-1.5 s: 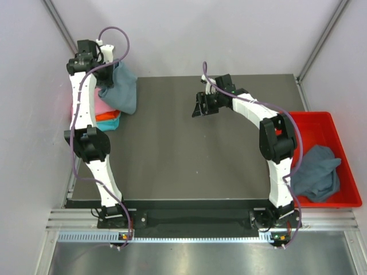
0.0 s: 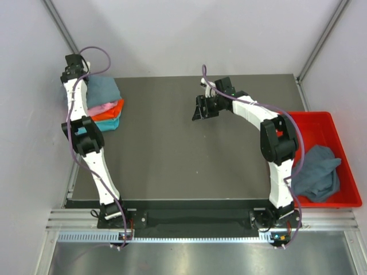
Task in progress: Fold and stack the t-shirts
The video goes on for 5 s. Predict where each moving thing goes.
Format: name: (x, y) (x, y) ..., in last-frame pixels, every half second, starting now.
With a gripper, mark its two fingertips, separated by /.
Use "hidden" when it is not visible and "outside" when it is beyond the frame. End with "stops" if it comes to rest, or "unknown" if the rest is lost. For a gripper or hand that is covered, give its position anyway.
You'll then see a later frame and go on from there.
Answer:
robot's left gripper: (74, 96)/(74, 96) (79, 97)/(79, 97) (75, 92)/(88, 96) (102, 61)/(119, 66) (116, 88)/(127, 93) (120, 91)/(125, 93) (111, 100)/(111, 100) (105, 99)/(112, 101) (114, 79)/(133, 82) (136, 75)/(154, 77) (138, 77)/(156, 77)
robot's right gripper: (193, 120)/(201, 118) (192, 122)/(200, 120) (189, 123)/(198, 121) (188, 124)/(196, 121) (187, 124)/(195, 121) (187, 124)/(195, 121) (186, 123)/(194, 120) (182, 126)/(191, 122) (198, 98)/(211, 94) (239, 76)/(259, 72) (254, 78)/(278, 75)

